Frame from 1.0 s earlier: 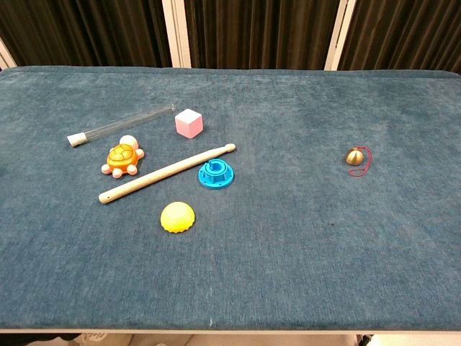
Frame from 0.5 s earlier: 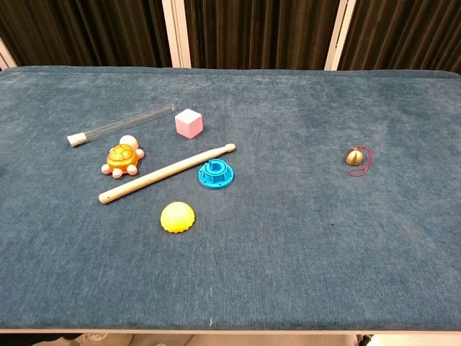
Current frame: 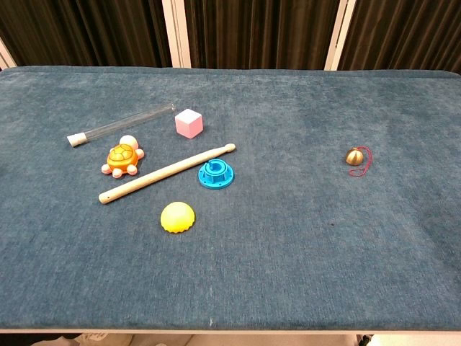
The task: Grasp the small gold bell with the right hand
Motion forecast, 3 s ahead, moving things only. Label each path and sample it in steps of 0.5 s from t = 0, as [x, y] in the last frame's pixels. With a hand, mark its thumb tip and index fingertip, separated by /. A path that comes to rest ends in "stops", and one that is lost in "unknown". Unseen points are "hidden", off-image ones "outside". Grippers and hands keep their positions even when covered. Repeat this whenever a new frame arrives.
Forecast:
small gold bell with red string: [354, 157] [354, 157] [354, 157] [354, 157] [354, 157] [356, 155] [343, 108]
robot hand: outside [413, 156]/[388, 127] [382, 151]/[366, 129] [361, 157]/[346, 139] [351, 167]/[341, 151] [356, 163]/[349, 149] [340, 115]/[336, 102]

